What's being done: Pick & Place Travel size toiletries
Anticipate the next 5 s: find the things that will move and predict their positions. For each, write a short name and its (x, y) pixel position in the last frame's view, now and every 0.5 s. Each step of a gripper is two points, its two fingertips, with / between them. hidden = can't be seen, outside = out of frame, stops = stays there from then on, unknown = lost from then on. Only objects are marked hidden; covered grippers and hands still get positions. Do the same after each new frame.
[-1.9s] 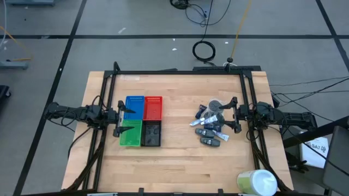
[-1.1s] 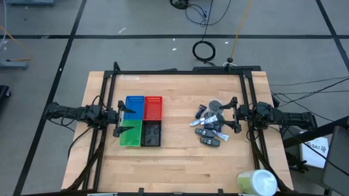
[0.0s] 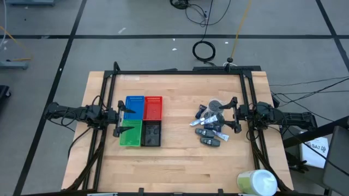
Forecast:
robot's right gripper: (218, 123)/(217, 111) (218, 123)/(217, 111) (218, 123)/(217, 111) (218, 123)/(217, 111) (218, 123)/(217, 111) (218, 123)/(217, 111) (218, 123)/(217, 111) (218, 123)/(217, 111) (221, 116)/(220, 105) (222, 108)/(221, 100) (221, 101)/(224, 95)

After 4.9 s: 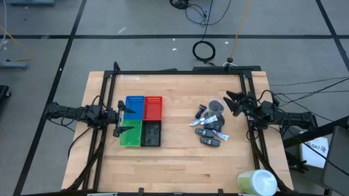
bagged round grey pad: (215, 106) (215, 106) (215, 106) (215, 106) (215, 106) (214, 102) (207, 96) (200, 99) (192, 105) (188, 108) (188, 106)
robot's left gripper: (137, 113)/(135, 127) (137, 113)/(135, 127) (137, 114)/(135, 127) (137, 114)/(135, 127) (137, 114)/(135, 127) (137, 114)/(135, 127) (137, 113)/(135, 127) (134, 107)/(132, 120) (135, 99)/(139, 106) (155, 103)/(159, 113) (183, 101)/(189, 113)
robot's right gripper: (221, 100)/(224, 94) (219, 100)/(225, 93) (218, 105)/(226, 99) (215, 105)/(222, 100) (217, 106)/(221, 103) (217, 101)/(218, 101) (211, 92)/(211, 92) (197, 102)/(197, 102) (190, 106)/(190, 106) (190, 104)/(190, 104) (192, 101)/(192, 101)

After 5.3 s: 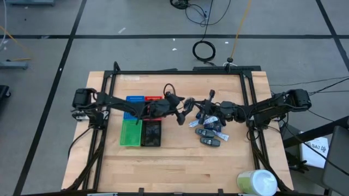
bagged round grey pad: (189, 105) (188, 104) (183, 102) (155, 95) (137, 108) stops
robot's left gripper: (185, 99)/(192, 109) (187, 100)/(189, 104) (184, 99)/(184, 99) (153, 92)/(153, 92) (137, 101)/(138, 101) (131, 104)/(133, 104) (127, 100)/(135, 104) (130, 94)/(142, 99) (144, 93)/(154, 102) stops
robot's right gripper: (191, 102)/(191, 102) (191, 102)/(191, 102) (191, 104)/(192, 102) (199, 105)/(202, 96) (204, 103)/(207, 95) (203, 104)/(207, 95) (204, 104)/(207, 95) (204, 105)/(207, 97) (219, 114)/(224, 107) (221, 117)/(227, 111) (215, 121)/(219, 117)

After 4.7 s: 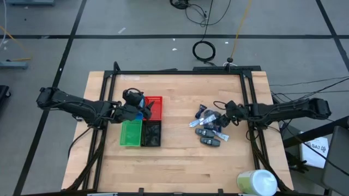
bagged round grey pad: (216, 119) (211, 120) (211, 120) (206, 115) (201, 108) (202, 105) (201, 106) (201, 105) (198, 102) (170, 103) (137, 109)
light blue toothpaste tube: (196, 122) (193, 124) (192, 124) (191, 123) stops
light blue toothpaste tube: (208, 120) (199, 122) (199, 122) (196, 123) stops
robot's left gripper: (145, 92)/(155, 101) (145, 92)/(155, 101) (145, 92)/(155, 101) (146, 93)/(155, 101) (158, 94)/(166, 102) (187, 100)/(191, 110) (199, 104)/(203, 115) (199, 103)/(202, 110) (198, 103)/(199, 104) (162, 95)/(162, 95) (137, 105)/(137, 105)
robot's right gripper: (221, 118)/(226, 114) (215, 121)/(219, 117) (216, 120)/(217, 118) (210, 114)/(210, 114) (208, 104)/(208, 104) (208, 104)/(208, 104) (208, 104)/(208, 104) (208, 104)/(208, 104) (207, 106)/(207, 106) (209, 110)/(210, 103) (209, 110)/(210, 103)

